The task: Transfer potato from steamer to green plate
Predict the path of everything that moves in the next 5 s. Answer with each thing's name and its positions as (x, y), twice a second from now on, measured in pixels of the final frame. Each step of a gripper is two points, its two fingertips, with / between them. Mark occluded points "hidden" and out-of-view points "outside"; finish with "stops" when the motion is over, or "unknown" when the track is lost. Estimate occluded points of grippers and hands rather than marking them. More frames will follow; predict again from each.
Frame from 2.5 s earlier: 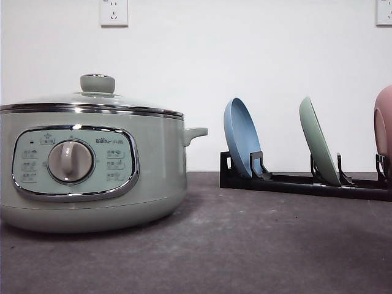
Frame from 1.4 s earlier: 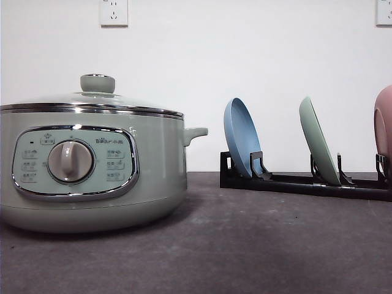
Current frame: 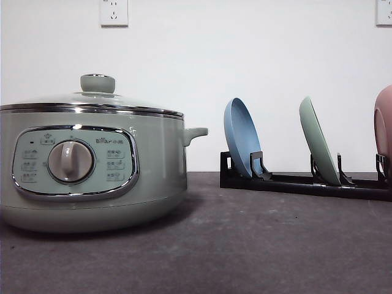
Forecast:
green plate: (320, 142) (320, 142) (320, 142) (320, 142) (320, 142) (320, 142) (322, 139) (308, 76) (314, 85) (321, 94) (323, 131)
right gripper: outside outside (334, 18)/(362, 26) (299, 70)/(332, 86) (291, 105)/(321, 117) (298, 113)/(314, 113) (301, 109)/(310, 107) (294, 40)/(303, 39) (299, 57)/(305, 53) (304, 75)/(308, 69) (304, 126)/(306, 118)

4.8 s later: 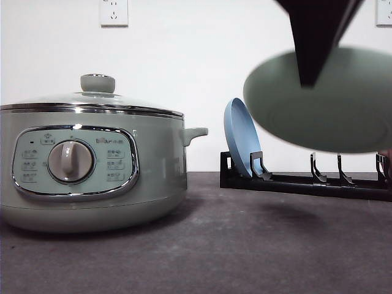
green plate: (325, 100) (320, 168) (317, 214) (315, 233) stops
right gripper: (307, 86)/(309, 78) (297, 172)/(300, 164) (284, 229)/(288, 219) (275, 240)/(281, 226) (245, 135)/(259, 132) (213, 29)/(236, 40) outside outside outside outside outside

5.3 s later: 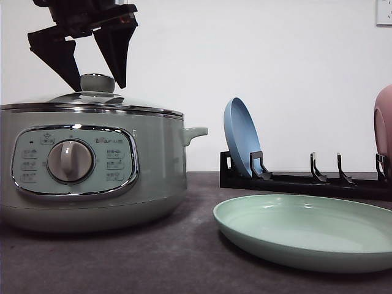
glass steamer lid: (92, 99) (88, 94) (83, 88) (79, 83) (20, 48) (1, 54) stops
left gripper: (80, 91)/(123, 88) (76, 84)/(116, 81) (73, 76)/(108, 73) (70, 67)/(101, 66) (7, 29)/(42, 30) outside outside outside outside outside outside
right gripper: outside outside outside outside outside outside (118, 1)/(156, 34) (80, 82)/(122, 99) (71, 131)/(117, 140) (75, 153)/(121, 159) (82, 162)/(121, 166)

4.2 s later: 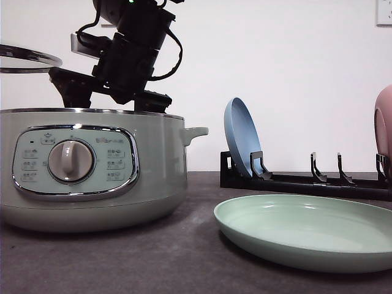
glass steamer lid: (1, 56) (1, 56) (1, 56) (1, 55) (5, 49) (27, 46) (49, 42) (55, 41) (56, 41) (65, 52) (75, 66)
orange-brown potato: hidden hidden hidden (121, 69) (206, 1) (260, 61) (314, 120) (313, 190) (311, 211) stops
left gripper: outside outside outside outside (0, 29)/(16, 29) (16, 25)/(42, 25) (32, 20)/(68, 21) (37, 18)/(75, 20) (37, 18)/(76, 20) (48, 30)/(85, 32) (61, 45)/(97, 46)
right gripper: (73, 144)/(120, 151) (77, 160)/(123, 165) (86, 164)/(120, 167) (101, 71)/(140, 73) (186, 0)/(224, 0) (237, 61)/(282, 60) (289, 122)/(340, 121) (288, 191)/(339, 192) (282, 211)/(338, 216) (293, 155)/(344, 162) (307, 85)/(351, 92)

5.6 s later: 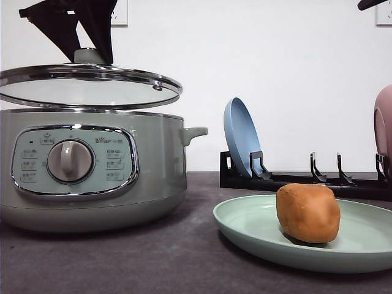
glass steamer lid: (88, 82) (89, 91) (89, 96) (91, 97) stops
left gripper: (76, 63)/(110, 64) (82, 77)/(113, 77) (84, 82)/(115, 83) (84, 85)/(116, 85) (85, 86)/(116, 87) (85, 86)/(116, 87) (88, 88)/(119, 89) (84, 82)/(119, 78) (80, 31)/(118, 18) outside outside
right gripper: (325, 0)/(359, 8) (326, 0)/(360, 9) (326, 0)/(361, 10) (328, 0)/(363, 10) (328, 0)/(363, 10) (328, 0)/(363, 10) (328, 0)/(363, 10) (328, 0)/(362, 11) (324, 0)/(359, 19) (318, 0)/(353, 25) (304, 0)/(340, 10)

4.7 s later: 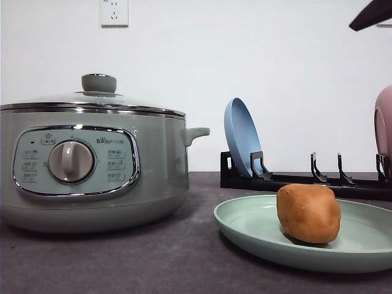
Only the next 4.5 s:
right gripper: (315, 0)/(350, 28) (300, 0)/(336, 4) (298, 0)/(334, 2) (298, 0)/(334, 2) (298, 0)/(334, 2) (298, 0)/(334, 2) (298, 0)/(334, 2) (298, 0)/(334, 2) (298, 0)/(334, 2) outside

